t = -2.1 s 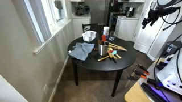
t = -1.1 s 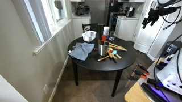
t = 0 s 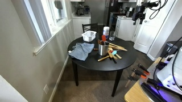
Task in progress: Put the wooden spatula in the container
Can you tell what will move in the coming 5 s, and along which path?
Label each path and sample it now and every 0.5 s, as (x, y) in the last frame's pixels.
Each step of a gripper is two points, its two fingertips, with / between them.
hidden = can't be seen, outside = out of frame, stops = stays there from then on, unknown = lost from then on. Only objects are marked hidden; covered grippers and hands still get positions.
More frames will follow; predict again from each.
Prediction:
gripper: (141, 24)/(135, 25) (139, 30)/(133, 31) (138, 35)/(132, 36) (137, 35)/(131, 36) (137, 35)/(131, 36) (132, 40)/(127, 41) (127, 45)/(122, 46) (125, 48)/(121, 49) (122, 46)/(118, 48) (120, 47)/(117, 49) (119, 47)/(116, 49)

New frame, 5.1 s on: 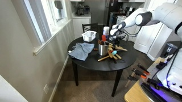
wooden spatula: (117, 48) (117, 48) (117, 48) (116, 48) (116, 48) (116, 48) (116, 47) (114, 45) (112, 42) (111, 39) (110, 36)
gripper: (118, 47)/(115, 49) (117, 47)/(114, 49) (117, 47)/(115, 48) (116, 47)/(116, 48) (118, 47)/(116, 49) (118, 48)/(117, 49) (117, 48)/(117, 48) (115, 46)/(114, 46) (113, 44)/(112, 45) (111, 41)/(111, 42) (112, 38)/(111, 38)

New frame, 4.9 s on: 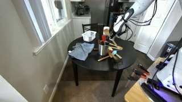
wooden spatula: (110, 37) (111, 33) (110, 30) (106, 27) (103, 28) (103, 35) (107, 42) (108, 43) (108, 40) (106, 32) (104, 26)
gripper: (112, 38)/(111, 39) (112, 34)/(112, 34) (113, 33)/(112, 33) (108, 29)/(107, 30) (104, 30)/(103, 31) (104, 37)/(103, 37) (109, 44)/(108, 45) (110, 45)/(110, 46) (109, 42)/(108, 42) (107, 35)/(107, 35) (105, 28)/(104, 29)

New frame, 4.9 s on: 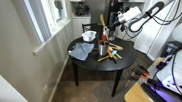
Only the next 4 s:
wooden spatula: (104, 26) (102, 29) (99, 32) (98, 36) (99, 38) (100, 42) stops
gripper: (105, 29)/(105, 30) (103, 28)/(102, 29) (99, 33)/(99, 34) (99, 38)/(99, 38) (99, 39)/(99, 40) (100, 40)/(99, 41) (104, 41)/(101, 42) (107, 42)/(104, 44) (109, 39)/(106, 41)

